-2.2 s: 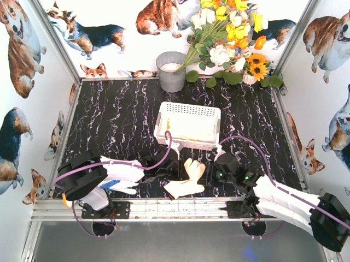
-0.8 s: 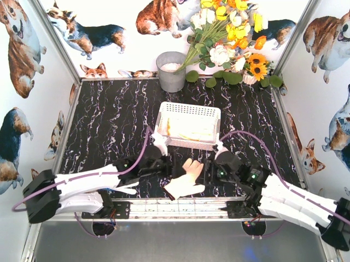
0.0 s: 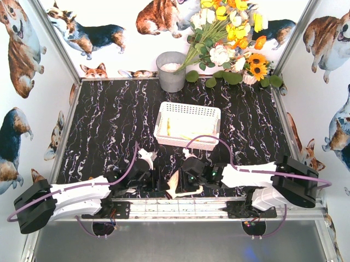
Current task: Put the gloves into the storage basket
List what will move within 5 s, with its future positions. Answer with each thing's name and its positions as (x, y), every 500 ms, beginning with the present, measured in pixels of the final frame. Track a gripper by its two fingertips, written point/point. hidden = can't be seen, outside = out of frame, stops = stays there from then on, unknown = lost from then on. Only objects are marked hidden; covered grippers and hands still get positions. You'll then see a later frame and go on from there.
cream rubber glove: (185, 182) (184, 181) (184, 181) (184, 181) (183, 180) (182, 178) (181, 176) (182, 177) (181, 177) (182, 174) (186, 164)
left gripper: (167, 175)/(168, 189) (166, 180)/(168, 188) (168, 183)/(166, 194) (169, 183)/(167, 191) (169, 183)/(168, 185) (167, 180)/(167, 183) (165, 178)/(164, 180) (164, 178)/(164, 180) (164, 177)/(164, 179) (165, 172)/(165, 175) (170, 160)/(169, 162)
right gripper: (178, 180)/(176, 192) (177, 181)/(174, 192) (177, 181)/(174, 192) (177, 180)/(174, 191) (176, 179)/(173, 190) (181, 171)/(178, 183) (192, 164)/(189, 174) (196, 166)/(192, 176) (195, 174)/(193, 180) (197, 176)/(196, 178) (203, 166)/(203, 168)

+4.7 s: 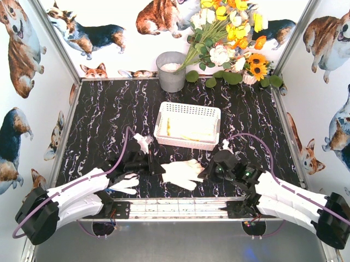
cream rubber glove: (183, 173) (188, 159) (196, 140) (199, 127) (196, 120) (191, 124) (190, 125) stops
left gripper: (166, 171)/(165, 173) (172, 155)/(171, 157) (182, 134)/(181, 136) (187, 120)/(186, 122) (183, 112)/(182, 114) (179, 117)/(177, 119) (176, 119)/(175, 120) (174, 120)/(172, 122) (172, 121)/(170, 123) (172, 122)/(170, 123) (175, 115)/(174, 119)
right gripper: (199, 175)/(197, 177) (206, 162)/(205, 164) (214, 143)/(214, 145) (217, 131)/(218, 133) (211, 120)/(212, 122) (205, 122)/(206, 124) (203, 124)/(204, 126) (201, 126)/(202, 127) (198, 126)/(205, 129) (191, 127)/(197, 130) (189, 127)/(195, 129)

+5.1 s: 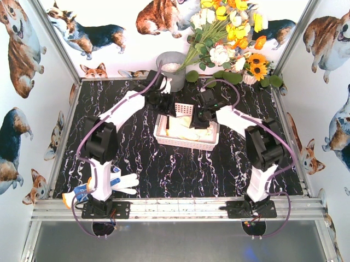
blue-dotted white knit glove: (114, 183) (114, 183) (114, 183) (114, 183) (114, 183) (120, 182) (138, 179) (145, 177) (149, 176) stops
blue-dotted white knit glove: (90, 191) (90, 191) (90, 191) (90, 191) (90, 191) (97, 187) (115, 175) (124, 167) (130, 163) stops
left gripper: (177, 112)/(175, 117) (154, 123)/(152, 131) (127, 142)/(121, 152) (109, 158)/(97, 167) (100, 173)/(88, 178) (106, 175)/(99, 179) (125, 167)/(120, 173) (133, 161)/(124, 171) (139, 161)/(130, 171) (142, 168)/(134, 175) (139, 169)/(135, 174)
right gripper: (189, 127)/(195, 129) (201, 126)/(206, 131) (211, 134)/(216, 142) (214, 142)/(220, 151) (215, 145)/(220, 153) (216, 148)/(221, 155) (214, 148)/(220, 157) (210, 149)/(216, 158) (206, 152)/(212, 159) stops

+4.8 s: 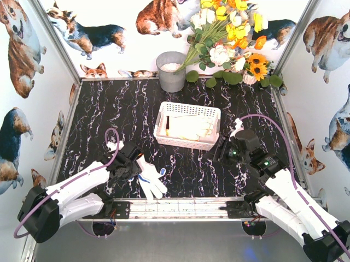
blue-dotted white knit glove: (149, 176) (149, 176) (149, 176) (150, 176) (154, 175) (162, 174) (166, 177) (174, 169) (187, 156) (184, 182) (180, 192)
left gripper: (141, 170)/(135, 176) (136, 168)/(134, 170) (141, 170)/(136, 172) (138, 169)/(136, 171) (150, 166)/(148, 168) (162, 166)/(160, 169) (167, 170)/(166, 172) (167, 164)/(166, 168) (166, 148)/(163, 158) (155, 152)/(153, 164) (167, 165)/(165, 175)
right gripper: (203, 154)/(209, 162) (207, 151)/(210, 159) (205, 154)/(209, 162) (203, 157)/(207, 163) (195, 155)/(195, 160) (186, 158)/(185, 163) (179, 165)/(177, 169) (180, 162)/(179, 165) (189, 149)/(189, 152) (183, 180)/(183, 183) (179, 198)/(182, 200)

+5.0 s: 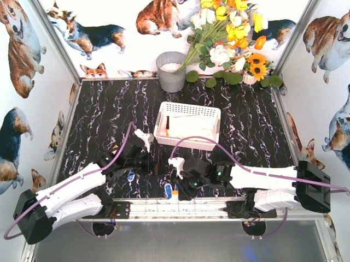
blue-dotted white knit glove: (180, 192) (181, 198) (181, 197) (179, 189) (178, 182) (177, 176) stops
blue-dotted white knit glove: (129, 162) (129, 162) (129, 162) (129, 162) (129, 162) (129, 162) (129, 162) (129, 162) (129, 162) (130, 159) (130, 148)
left gripper: (167, 165)/(165, 175) (167, 174)/(166, 184) (177, 185)/(175, 188) (171, 176)/(169, 182) (164, 167)/(162, 176) (156, 159)/(153, 170) (136, 153)/(127, 163) (122, 149)/(111, 158) (120, 149)/(113, 156) (122, 149)/(120, 152) (123, 134)/(121, 136)
right gripper: (179, 198)/(182, 200) (178, 192)/(190, 197) (188, 186)/(186, 197) (185, 180)/(184, 189) (182, 173)/(182, 181) (180, 169)/(181, 176) (182, 170)/(187, 178) (183, 171)/(190, 179) (182, 171)/(189, 179) (180, 171)/(188, 179) (177, 169)/(186, 176)

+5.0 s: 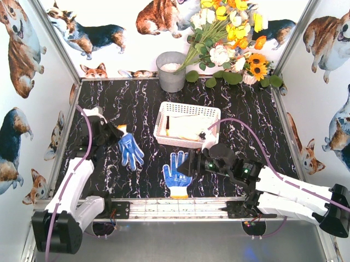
blue-dotted white knit glove: (130, 147) (159, 157) (172, 166) (183, 161) (194, 157) (201, 152) (203, 152) (204, 150) (195, 152) (191, 155) (188, 159)
left gripper: (124, 133)/(121, 135) (156, 141)/(154, 144) (173, 153)/(172, 156) (174, 150)/(172, 155) (176, 147)/(172, 154) (182, 145)/(177, 155) (204, 147)/(195, 160) (208, 142)/(202, 154) (201, 142)/(198, 147) (198, 145)/(196, 149) (196, 149)/(194, 152)
right gripper: (177, 169)/(185, 176) (172, 153)/(181, 160) (173, 150)/(176, 154) (183, 144)/(185, 147) (193, 138)/(195, 140) (203, 131)/(204, 133) (206, 132)/(207, 134) (206, 131)/(207, 133) (204, 130)/(206, 133) (199, 133)/(204, 137) (194, 137)/(201, 143)

